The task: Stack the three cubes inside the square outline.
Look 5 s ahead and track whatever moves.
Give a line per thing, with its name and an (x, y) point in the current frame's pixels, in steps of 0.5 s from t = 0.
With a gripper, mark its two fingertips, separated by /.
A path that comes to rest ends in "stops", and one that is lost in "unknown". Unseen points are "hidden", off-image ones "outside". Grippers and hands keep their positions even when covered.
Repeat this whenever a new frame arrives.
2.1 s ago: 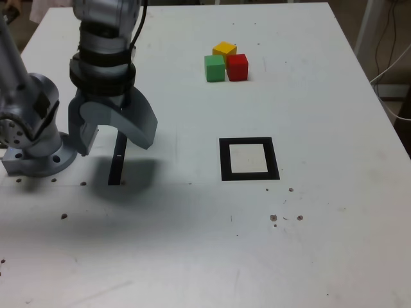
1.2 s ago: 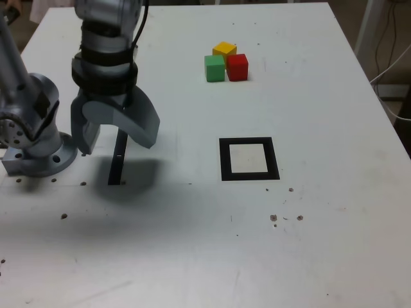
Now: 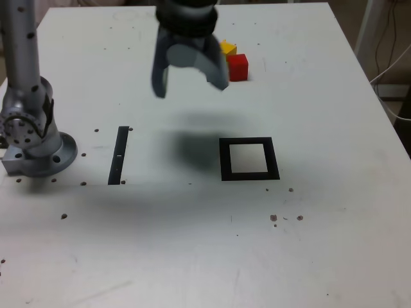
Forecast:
red cube: (238, 67) (238, 67) (238, 67) (238, 67) (238, 67) (238, 67) (238, 67) (238, 67) (236, 69) (235, 71) (230, 73)
gripper: (215, 104)/(160, 92) (249, 74)/(198, 66) (274, 61)/(228, 57) (276, 55)/(234, 55) (272, 54)/(238, 62) (263, 54)/(238, 66) (255, 61)/(234, 72) (255, 67)/(235, 77) (249, 72)/(232, 81) (243, 78)/(232, 83) (239, 82)/(232, 85)

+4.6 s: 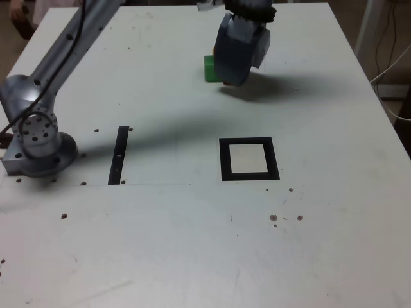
red cube: (234, 71) (229, 73) (225, 75) (223, 74) (219, 76) (219, 98) (221, 124) (229, 134) (238, 141) (248, 148) (247, 151)
gripper: (241, 79)/(232, 83) (239, 82)/(232, 86) (239, 82)/(232, 85) (239, 77)/(230, 81) (233, 87)/(219, 89) (215, 104)/(197, 103) (221, 140)/(200, 136) (242, 154)/(222, 150) (251, 161)/(231, 156) (264, 168)/(236, 161) (282, 172)/(230, 159)

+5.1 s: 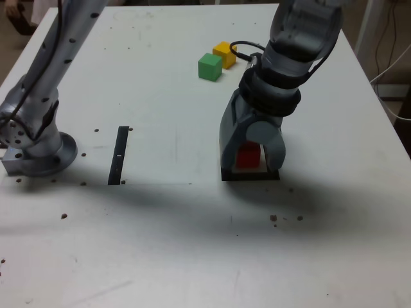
gripper: (281, 172)/(228, 159) (277, 141)/(222, 131) (260, 99)/(210, 90) (252, 58)/(206, 53) (257, 50)/(213, 38) (249, 47)/(209, 32) (245, 66)/(212, 50) (235, 62)/(220, 56) (235, 62)/(220, 56) (239, 58)/(224, 51) (248, 55)/(230, 48)

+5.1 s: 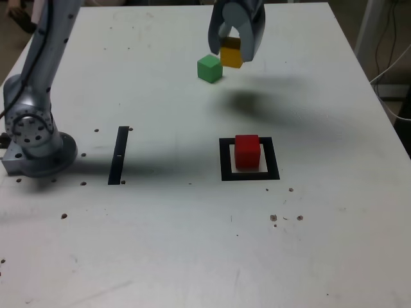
yellow cube: (232, 53) (229, 98) (238, 126) (246, 133) (251, 132) stops
gripper: (246, 59)/(228, 52) (240, 102)/(219, 96) (247, 131)/(225, 125) (256, 141)/(234, 136) (291, 144)/(235, 131) (287, 124)/(229, 114) (256, 83)/(203, 76) (238, 66)/(191, 57) (238, 63)/(195, 56) (235, 58)/(197, 59) (229, 67)/(193, 68)

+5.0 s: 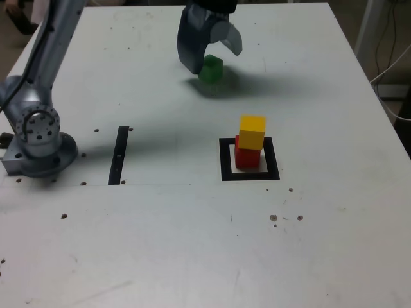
gripper: (229, 67)/(193, 68) (221, 77)/(198, 77) (207, 81)/(197, 81) (211, 76)/(201, 76) (233, 70)/(199, 69) (235, 64)/(195, 63) (231, 70)/(191, 68) (228, 80)/(190, 77) (216, 83)/(193, 81) (204, 81)/(193, 80) (204, 80)/(194, 80)

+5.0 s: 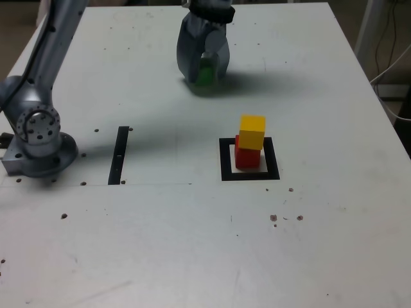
green cube: (204, 72) (205, 61) (218, 58) (233, 71) (243, 92) (248, 108) (253, 111) (257, 112) stops
gripper: (204, 80)/(194, 80) (207, 72)/(196, 71) (218, 68)/(206, 66) (233, 78)/(219, 77) (247, 100)/(232, 98) (251, 124)/(235, 121) (260, 125)/(237, 120) (295, 128)/(236, 115) (295, 125)/(236, 112) (283, 91)/(220, 82) (216, 83)/(156, 76)

